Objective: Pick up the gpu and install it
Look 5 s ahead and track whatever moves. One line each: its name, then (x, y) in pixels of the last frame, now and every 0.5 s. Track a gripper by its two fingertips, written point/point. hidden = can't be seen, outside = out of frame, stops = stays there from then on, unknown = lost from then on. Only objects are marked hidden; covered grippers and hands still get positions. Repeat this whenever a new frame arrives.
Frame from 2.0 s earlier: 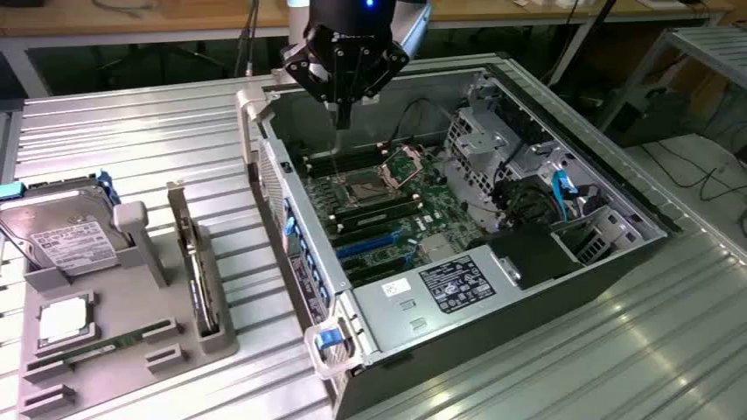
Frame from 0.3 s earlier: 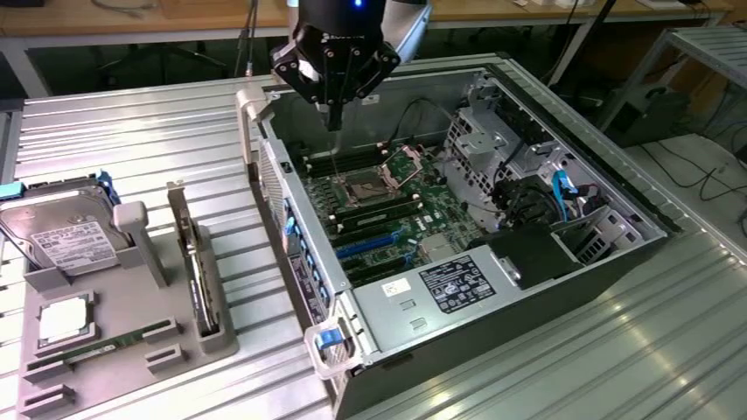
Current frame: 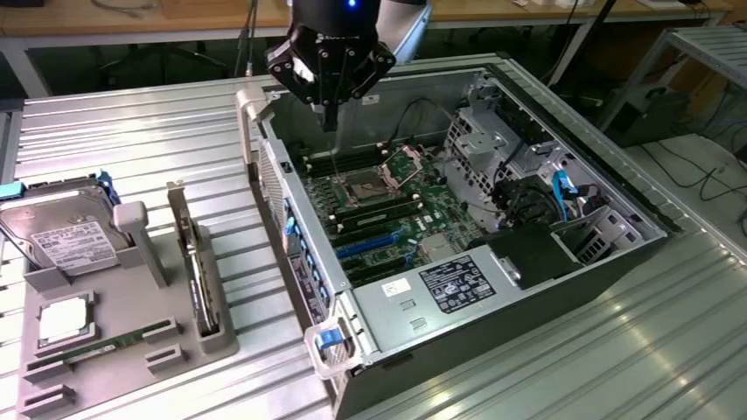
gripper: (328, 126)/(327, 127) (325, 127)/(324, 127) (320, 128)/(319, 128) (317, 128)/(317, 128) (315, 129)/(315, 129) (312, 129)/(312, 129) (309, 130)/(309, 130) (307, 130)/(306, 130) (302, 131)/(302, 131) stops

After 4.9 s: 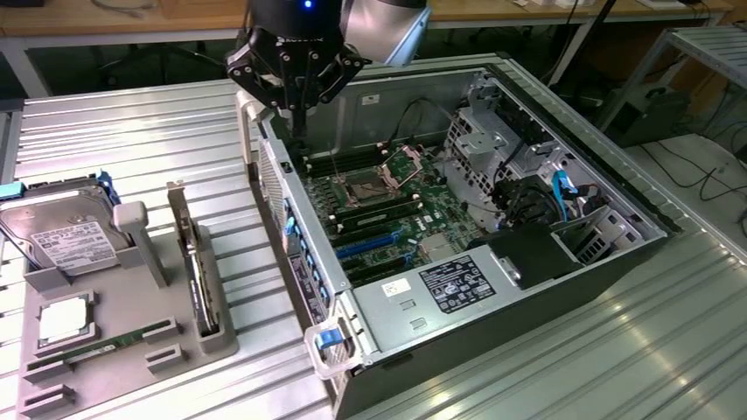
gripper: (298, 132)/(297, 132) (296, 132)/(295, 132) (293, 132)/(293, 132) (291, 133)/(291, 133) (289, 133)/(288, 133) (286, 134)/(285, 134) (281, 134)/(280, 134) (277, 135)/(277, 135) (274, 136)/(273, 136) (270, 136)/(270, 136) (267, 137)/(267, 137)

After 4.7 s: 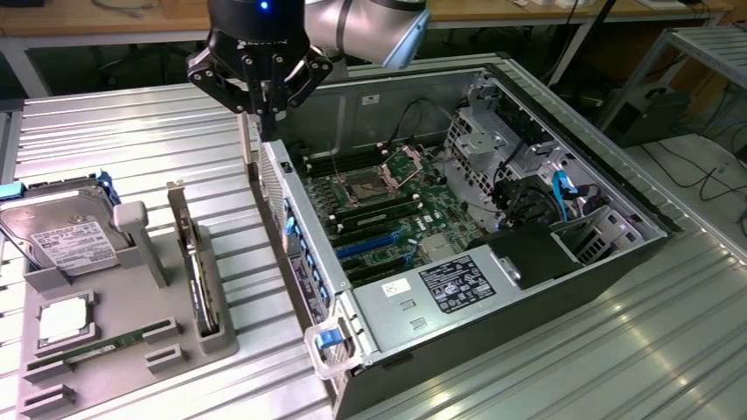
gripper: (269, 136)/(269, 136) (266, 137)/(265, 137) (263, 138)/(262, 138) (259, 138)/(258, 138) (255, 139)/(254, 139) (252, 139)/(251, 139) (248, 140)/(248, 140) (244, 141)/(244, 141) (240, 141)/(239, 141) (236, 142)/(235, 142) (231, 143)/(231, 143)

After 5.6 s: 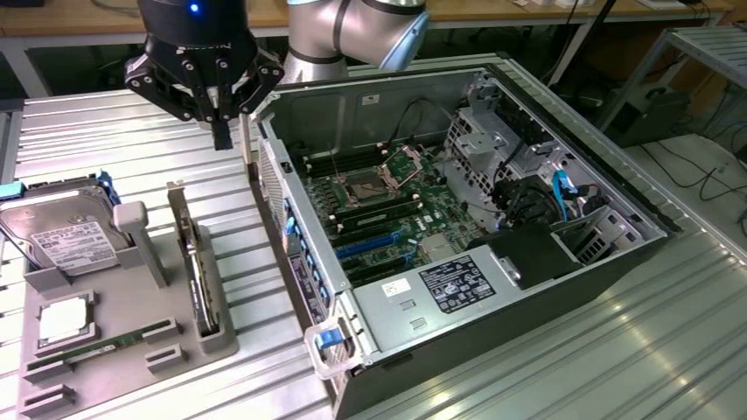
gripper: (224, 145)/(223, 145) (217, 146)/(217, 146) (211, 147)/(210, 147) (204, 149)/(203, 149) (198, 150)/(197, 150) (190, 151)/(190, 151) (183, 153)/(182, 153) (176, 154)/(175, 154) (168, 155)/(167, 156) (162, 157)/(161, 157) (155, 158)/(154, 158)

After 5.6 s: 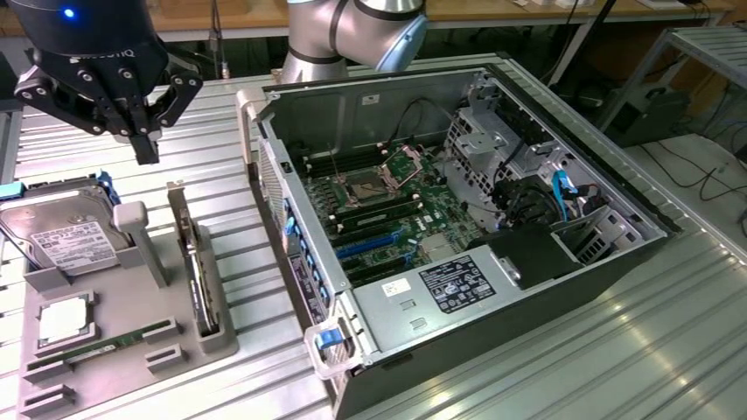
gripper: (151, 159)/(150, 159) (151, 159)/(150, 159) (151, 159)/(150, 159) (161, 157)/(140, 160) (174, 154)/(125, 161) (178, 154)/(120, 162) (178, 155)/(120, 165) (179, 158)/(120, 169) (180, 163)/(121, 174) stops

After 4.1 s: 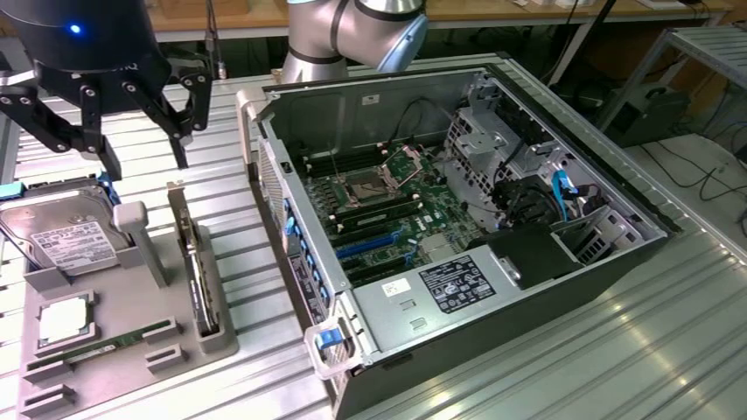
gripper: (180, 164)/(121, 175) (181, 166)/(122, 178) (181, 168)/(122, 179) (181, 169)/(123, 181) (182, 171)/(123, 183) (182, 173)/(123, 184) stops

